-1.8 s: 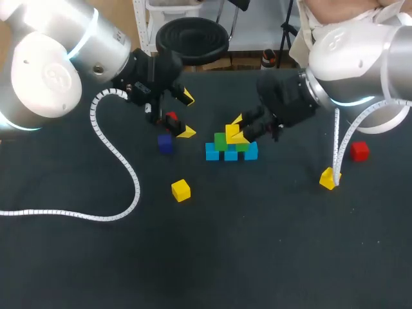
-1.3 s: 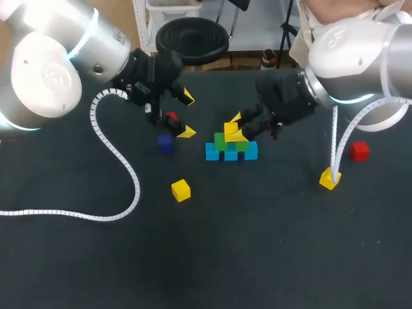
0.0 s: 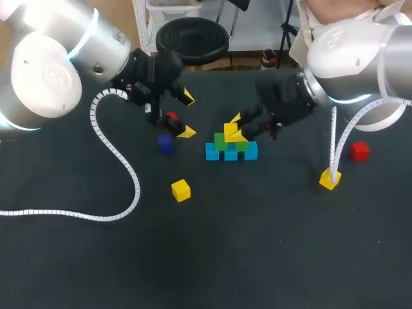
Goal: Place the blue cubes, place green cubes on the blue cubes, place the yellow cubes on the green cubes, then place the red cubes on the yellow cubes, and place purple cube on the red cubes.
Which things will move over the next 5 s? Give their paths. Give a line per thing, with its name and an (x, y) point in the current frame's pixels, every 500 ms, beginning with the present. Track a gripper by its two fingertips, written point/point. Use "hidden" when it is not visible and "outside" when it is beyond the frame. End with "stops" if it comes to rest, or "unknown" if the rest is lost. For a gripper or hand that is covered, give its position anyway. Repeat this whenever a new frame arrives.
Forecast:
robot's right gripper: (232, 137)/(232, 128) (232, 137)/(232, 127) (232, 138)/(231, 127) (234, 139)/(233, 117) (259, 141)/(255, 108) (295, 147)/(290, 112) (295, 150)/(289, 115) (326, 167)/(317, 133) (359, 184)/(340, 151) (347, 197)/(326, 166) (352, 193)/(328, 163)

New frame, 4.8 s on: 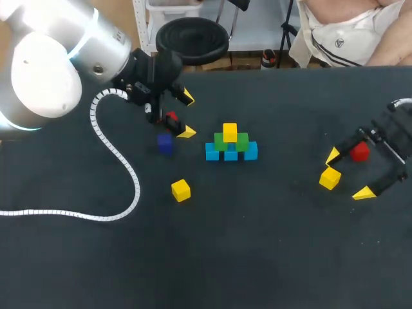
yellow cube: (330, 178) (331, 179) (328, 178) (308, 171) (298, 170) (295, 170) (293, 170) (288, 169) (283, 172) (277, 178) (277, 178)
robot's right gripper: (351, 196)/(327, 165) (343, 194)/(319, 166) (332, 180)/(325, 171) (302, 167)/(299, 158) (295, 170)/(292, 157) (310, 178)/(300, 148) (302, 175)/(291, 152) (298, 163)/(294, 154) (282, 174)/(281, 164) (281, 182)/(283, 167) (283, 183)/(282, 153)

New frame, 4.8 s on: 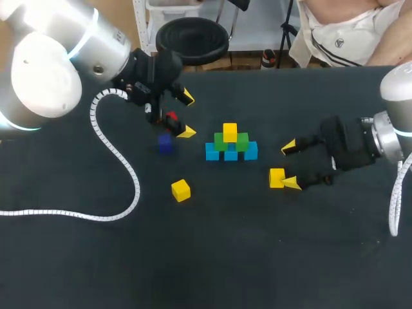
yellow cube: (277, 178) (277, 178) (277, 166) (279, 142) (271, 134) (259, 133) (251, 134) (248, 132) stops
robot's right gripper: (284, 181)/(284, 154) (277, 183)/(275, 158) (278, 170)/(276, 159) (278, 143)/(276, 131) (274, 138)/(272, 127) (259, 136)/(257, 125) (252, 137)/(250, 127) (248, 135)/(247, 125) stops

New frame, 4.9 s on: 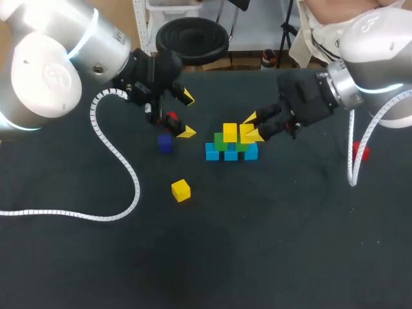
robot's right gripper: (247, 137)/(246, 127) (246, 138)/(245, 129) (246, 137)/(245, 128) (245, 137)/(244, 127) (245, 137)/(244, 127) (244, 136)/(243, 127) (244, 136)/(243, 127) (244, 135)/(242, 126) (244, 137)/(242, 125) (251, 138)/(249, 114) (267, 143)/(265, 113)

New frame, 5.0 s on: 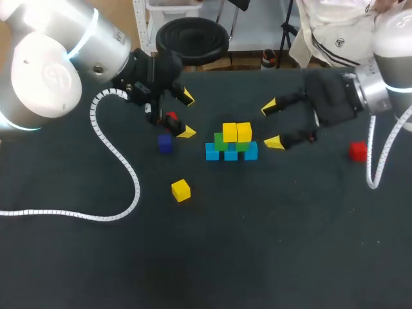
robot's left gripper: (190, 104)/(191, 133) (190, 104)/(191, 133) (190, 104)/(191, 133) (166, 118)/(172, 148) (157, 148)/(175, 179) (160, 155)/(177, 186) (161, 155)/(182, 183) (150, 173)/(171, 201) (160, 176)/(179, 205) (165, 176)/(184, 203) (171, 178)/(189, 204)
robot's right gripper: (267, 143)/(265, 113) (286, 144)/(280, 112) (288, 141)/(280, 108) stops

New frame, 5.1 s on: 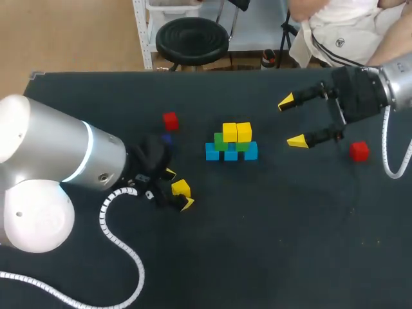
yellow cube: (181, 191) (181, 191) (187, 175) (189, 163) (191, 151) (197, 132) (202, 130) (207, 127) (210, 128) (213, 129) (215, 131)
robot's left gripper: (172, 178)/(189, 203) (178, 185)/(183, 194) (185, 170)/(188, 181) (187, 154)/(191, 165) (189, 146)/(192, 156) (194, 122)/(197, 132) (201, 124)/(204, 133) (203, 123)/(206, 133) (210, 116)/(212, 126) (209, 122)/(210, 131) (215, 124)/(216, 134)

